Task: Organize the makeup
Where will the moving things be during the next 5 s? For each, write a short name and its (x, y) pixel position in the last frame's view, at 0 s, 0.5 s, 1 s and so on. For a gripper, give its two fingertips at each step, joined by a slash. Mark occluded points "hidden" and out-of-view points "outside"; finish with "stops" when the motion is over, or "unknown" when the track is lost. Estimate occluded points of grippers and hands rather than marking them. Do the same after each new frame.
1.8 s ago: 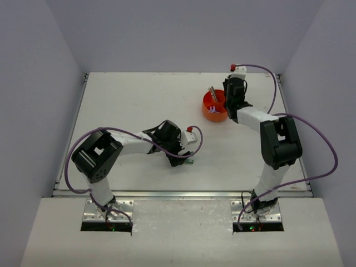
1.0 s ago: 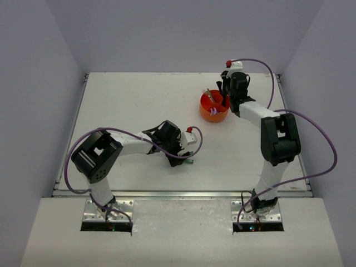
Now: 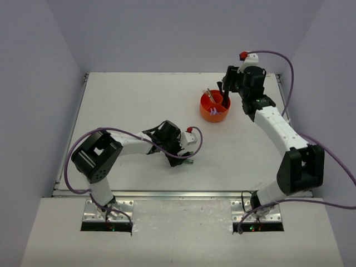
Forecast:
green makeup tube: (187, 161) (187, 161) (187, 161) (187, 161) (187, 161) (187, 161) (187, 161) (187, 161) (189, 163) (191, 165) (195, 165)
robot's right gripper: (224, 78)/(236, 78) (205, 138)/(213, 131) (196, 166)/(199, 158) (195, 171)/(199, 162) (191, 168)/(193, 159) (190, 168)/(192, 161) (190, 167)/(191, 162) (188, 166)/(189, 164) (191, 167)/(192, 165) (196, 169)/(196, 167) (199, 169)/(199, 167)

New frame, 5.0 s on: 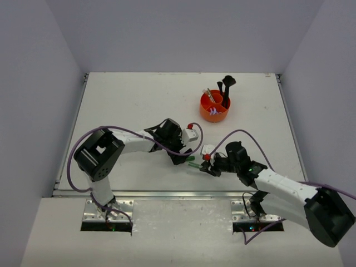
green makeup tube: (195, 165) (201, 145) (203, 119) (202, 125) (216, 134) (213, 104) (209, 103) (205, 100) stops
green makeup tube: (189, 159) (189, 158) (188, 157) (189, 157) (189, 157) (189, 157) (189, 157) (189, 157) (189, 156) hidden (199, 112)
robot's left gripper: (179, 146)/(185, 162) (179, 146)/(185, 162) (179, 146)/(185, 161) (179, 146)/(186, 161) (180, 146)/(186, 161) (180, 145)/(187, 160) (180, 145)/(187, 160) (180, 145)/(187, 160) (183, 149)/(186, 162) (191, 157)/(191, 158) (202, 114)/(202, 115)
robot's right gripper: (199, 169)/(200, 167) (205, 150)/(205, 147) (206, 116)/(207, 114) (207, 133)/(208, 131) (219, 130)/(221, 128) (213, 101)/(215, 100) (209, 102)/(211, 101) (204, 103)/(214, 98) (208, 101)/(219, 95) (211, 109)/(223, 103) (238, 102)/(253, 101)

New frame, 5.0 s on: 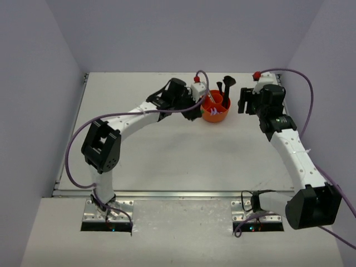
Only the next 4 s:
green makeup tube: (199, 112) (213, 91) (210, 88) (209, 96) (208, 100) (207, 105) stops
robot's left gripper: (202, 114)/(202, 115) (215, 89)/(216, 91) (210, 86)/(211, 88) (210, 95)/(211, 96) (210, 97)/(211, 99) (210, 98)/(212, 101) (210, 98)/(212, 102) (210, 75)/(214, 81) (149, 69)/(158, 72)
robot's right gripper: (238, 102)/(253, 101) (243, 115)/(258, 115) (246, 116)/(261, 115) (248, 116)/(264, 116) (249, 117)/(264, 117) (249, 117)/(265, 117) (249, 117)/(265, 117) (242, 124)/(261, 125) (244, 126)/(262, 131)

